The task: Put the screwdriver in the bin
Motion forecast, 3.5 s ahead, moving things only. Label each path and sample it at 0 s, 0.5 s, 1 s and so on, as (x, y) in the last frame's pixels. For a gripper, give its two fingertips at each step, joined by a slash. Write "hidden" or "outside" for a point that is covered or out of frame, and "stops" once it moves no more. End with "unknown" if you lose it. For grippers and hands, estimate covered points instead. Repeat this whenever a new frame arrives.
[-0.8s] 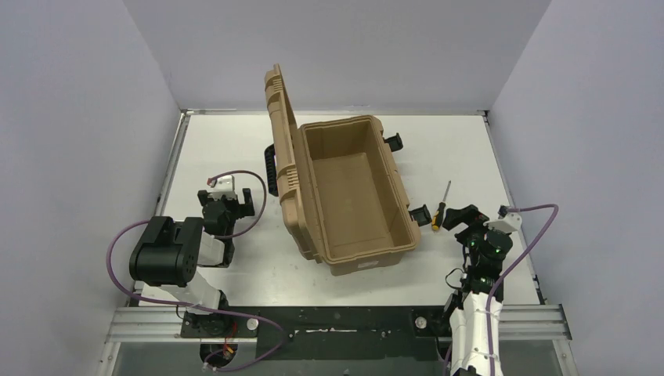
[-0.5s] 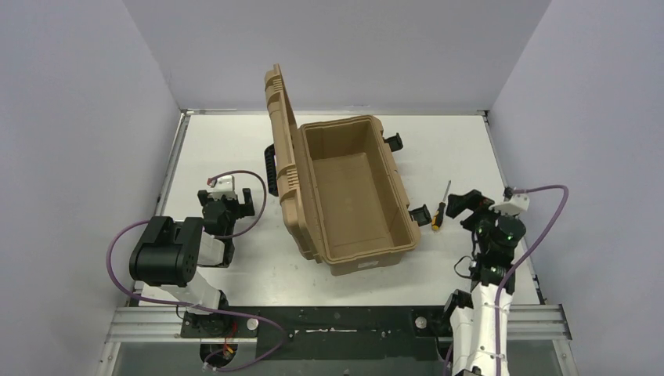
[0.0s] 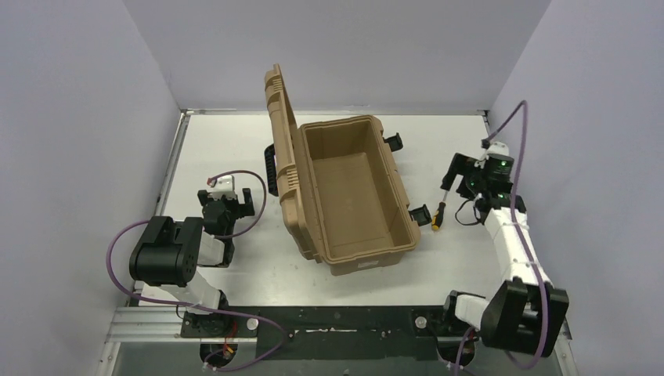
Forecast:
black and yellow screwdriver: (441, 210) (442, 211) (447, 194) (391, 166) (361, 193) (358, 203) stops
right gripper: (443, 188)/(462, 195) (439, 206)/(449, 209) (442, 197)/(449, 199) (388, 177)/(395, 177) (358, 203)/(367, 202) (342, 213)/(370, 215) (341, 193)/(375, 194) (390, 184)/(418, 187)

